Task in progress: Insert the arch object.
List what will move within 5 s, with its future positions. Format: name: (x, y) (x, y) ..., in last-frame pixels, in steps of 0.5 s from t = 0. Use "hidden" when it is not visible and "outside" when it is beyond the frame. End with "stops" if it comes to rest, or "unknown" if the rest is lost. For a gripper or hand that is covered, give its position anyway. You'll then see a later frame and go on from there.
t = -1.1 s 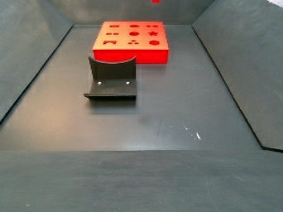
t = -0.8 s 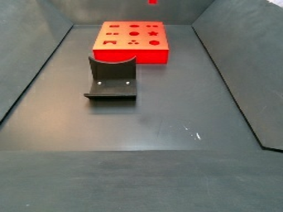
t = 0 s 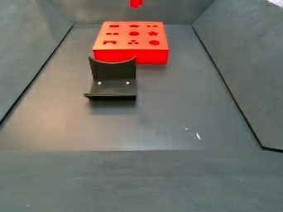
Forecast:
red arch peg: (136, 4) (131, 7) (122, 8) (113, 10) (108, 12) (105, 15) (102, 17) (105, 20) (107, 22) stops

